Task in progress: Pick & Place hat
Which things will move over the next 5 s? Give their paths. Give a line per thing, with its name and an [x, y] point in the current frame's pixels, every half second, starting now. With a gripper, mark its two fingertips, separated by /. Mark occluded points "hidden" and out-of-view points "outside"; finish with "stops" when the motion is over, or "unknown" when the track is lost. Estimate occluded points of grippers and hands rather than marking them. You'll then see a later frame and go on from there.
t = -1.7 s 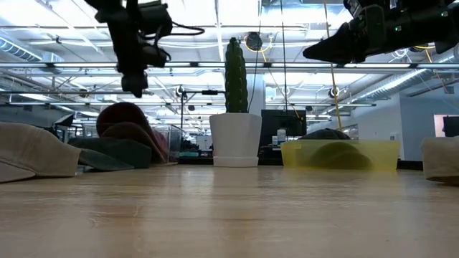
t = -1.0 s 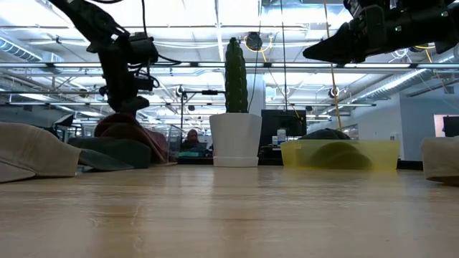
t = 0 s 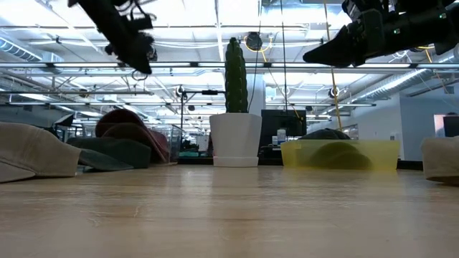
dark green cap: [110, 153] [110, 153] [110, 153] [110, 153] [110, 153] [110, 153] [110, 153] [110, 153] [160, 140] [210, 127] [260, 114]
robot's left gripper: [148, 73]/[153, 74] [153, 64]/[153, 61] [101, 93]/[98, 92] [84, 118]/[76, 121] [83, 124]/[81, 128] [89, 134]/[91, 138] [85, 143]/[87, 148] [85, 146]/[85, 146] [125, 117]/[125, 117] [189, 89]/[189, 89] [255, 95]/[256, 95]
robot's right gripper: [305, 60]/[305, 60] [305, 60]/[305, 60] [305, 60]/[305, 60] [305, 60]/[305, 60] [305, 60]/[305, 60] [305, 60]/[305, 60] [305, 60]/[305, 60] [305, 60]/[305, 60] [305, 60]/[305, 60] [309, 45]/[309, 45] [322, 23]/[322, 23]

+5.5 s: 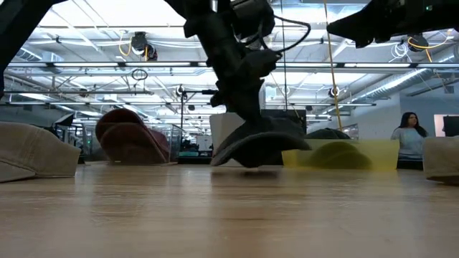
dark green cap: [260, 143] [256, 156] [256, 156] [256, 156] [256, 156] [256, 156] [257, 156] [261, 156] [269, 143] [318, 95] [328, 110]
robot's left gripper: [259, 126]/[260, 125] [251, 117]/[260, 113] [243, 56]/[247, 52] [222, 14]/[223, 8] [212, 22]/[212, 17] [196, 5]/[195, 0] outside [193, 2]/outside [193, 5]/[192, 1] [193, 9]/[192, 5] [193, 8]/[192, 4]
robot's right gripper: [328, 30]/[328, 30] [328, 33]/[328, 33] [318, 42]/[318, 42] [290, 58]/[290, 58] [254, 96]/[257, 98] [249, 105]/[250, 109] [254, 145]/[254, 146] [252, 145]/[252, 145] [265, 136]/[265, 136] [316, 78]/[316, 78] [329, 91]/[329, 91]

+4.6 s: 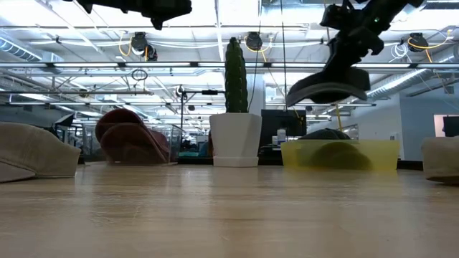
dark green cap: [328, 86] [328, 115] [324, 122] [322, 130] [323, 135] stops
robot's left gripper: [193, 9]/[192, 4] [193, 8]/[192, 4] [193, 8]/[192, 5] [193, 9]/[192, 5] [193, 10]/[192, 7] [193, 13]/[192, 9] [193, 13]/[192, 9] [193, 13]/[192, 9] [193, 13]/[192, 9] [193, 13]/[192, 9] [191, 22]/[191, 19]
robot's right gripper: [324, 77]/[324, 77] [328, 96]/[328, 96] [328, 112]/[328, 112] [322, 122]/[322, 122] [323, 129]/[323, 129] [319, 106]/[318, 105] [322, 102]/[323, 102] [333, 127]/[333, 127] [339, 138]/[339, 138] [340, 139]/[341, 139] [328, 110]/[329, 110]

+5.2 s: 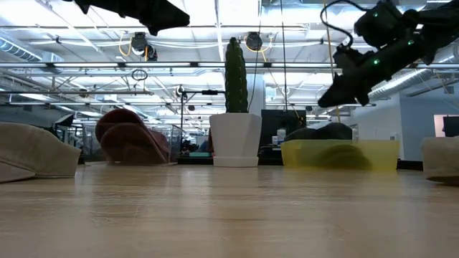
beige cap: [30, 153] [30, 153] [30, 153] [30, 153] [30, 153] [30, 153] [30, 153] [30, 153] [32, 153] [42, 153] [48, 153]
robot's left gripper: [191, 22]/[191, 19] [191, 19]/[191, 15] [194, 2]/outside outside [160, 17]/[159, 7] [75, 69]/[75, 59] outside outside outside outside outside
robot's right gripper: [321, 102]/[322, 103] [301, 99]/[301, 101] [328, 86]/[325, 90] [317, 59]/[312, 65] [308, 70]/[303, 74] [319, 81]/[312, 82] [337, 112]/[329, 111] [337, 112]/[329, 112] [341, 112]/[333, 112] stops

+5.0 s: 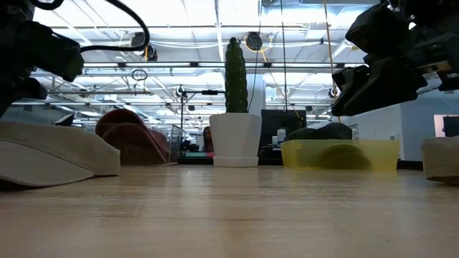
beige cap: [49, 153] [57, 150] [80, 109] [110, 76] [131, 75] [132, 91] [132, 109] [134, 116] [134, 115] [139, 110] [143, 109]
robot's left gripper: outside [5, 146]/outside [58, 103]/[58, 103] [117, 50]/[117, 50] [121, 65]/[121, 64] [123, 75]/[123, 75] [118, 100]/[118, 100] [129, 109]/[128, 109] [133, 102]/[132, 102] [137, 89]/[136, 89] [142, 96]/[141, 95]
robot's right gripper: [344, 114]/[335, 114] [344, 114]/[335, 114] [343, 114]/[335, 114] [343, 114]/[335, 114] [343, 113]/[334, 113] [334, 111]/[328, 111] [333, 112]/[328, 112] [347, 128]/[341, 129] [346, 126]/[340, 127] [343, 120]/[337, 122] [343, 121]/[337, 122]

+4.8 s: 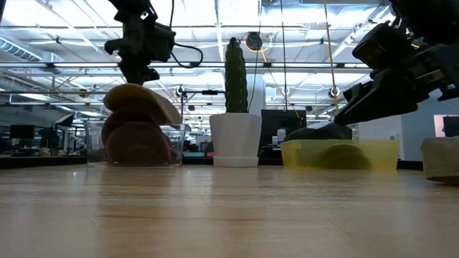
beige cap: [141, 107] [144, 113] [144, 114] [144, 114] [144, 114] [144, 114] [143, 113] [137, 112] [130, 111] [123, 124] [123, 128]
maroon cap: [134, 131] [134, 131] [134, 131] [134, 131] [134, 131] [134, 131] [134, 131] [133, 131] [131, 132] [126, 138] [125, 139]
faded red cap: [139, 144] [139, 144] [139, 144] [139, 144] [139, 144] [139, 144] [139, 144] [137, 143] [134, 144] [129, 146] [127, 146]
clear plastic bin: [135, 144] [135, 144] [135, 144] [135, 144] [135, 144] [135, 144] [135, 144] [134, 143] [130, 143] [126, 143] [124, 143]
robot's left gripper: [136, 93]/[135, 93] [139, 98]/[137, 96] [145, 72]/[142, 70] [164, 55]/[163, 55] [155, 81]/[153, 88] [151, 91]/[145, 103] [145, 96]/[142, 102] [140, 85]/[140, 85] [132, 81]/[132, 81] [123, 111]/[121, 113] [126, 109]/[125, 110]
robot's right gripper: [343, 121]/[337, 122] [343, 121]/[337, 122] [344, 119]/[337, 120] [351, 117]/[343, 120] [355, 112]/[346, 115] stops

